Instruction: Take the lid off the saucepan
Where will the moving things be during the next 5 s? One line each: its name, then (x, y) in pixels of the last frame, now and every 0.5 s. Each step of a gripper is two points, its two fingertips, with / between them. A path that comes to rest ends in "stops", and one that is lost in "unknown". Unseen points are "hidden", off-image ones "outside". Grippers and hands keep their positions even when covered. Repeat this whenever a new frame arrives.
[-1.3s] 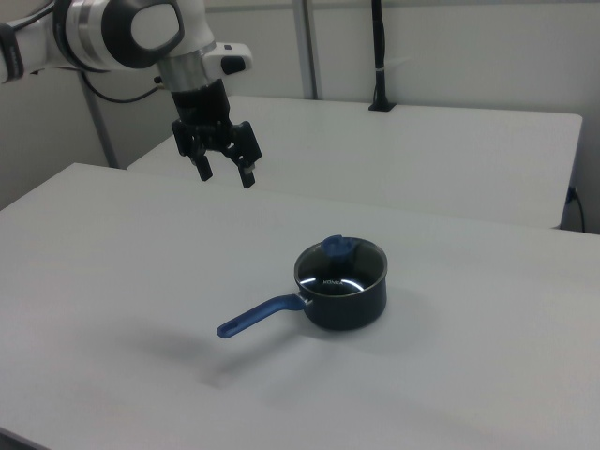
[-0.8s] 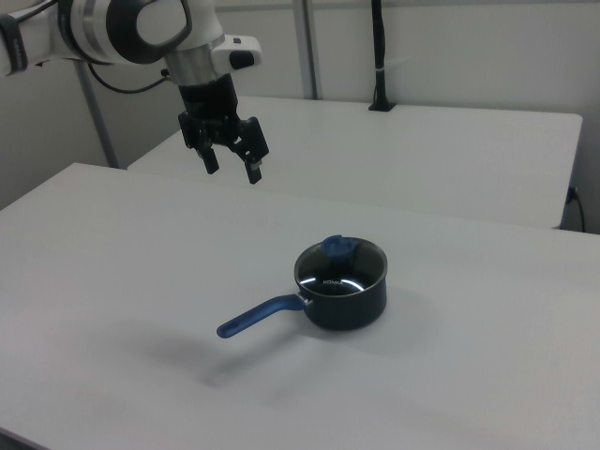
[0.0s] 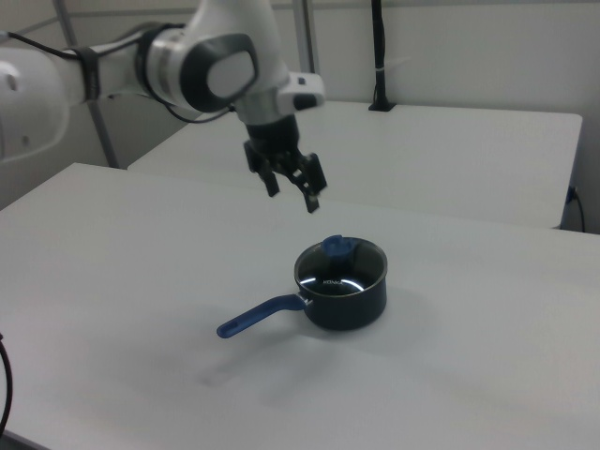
glass lid with blue knob: (340, 264) (340, 264) (340, 264) (341, 266) (342, 267) (348, 282) (358, 314) (369, 346) (378, 376) (383, 396) (383, 397)
gripper: (313, 210)/(277, 196) (339, 238)/(306, 222) (363, 263)/(328, 248) (362, 258)/(327, 242) (360, 257)/(325, 242) (354, 261)/(329, 252) (359, 242)/(331, 234) (364, 310)/(330, 298) (396, 375)/(360, 362) (399, 389)/(364, 378) (396, 331)/(347, 313)

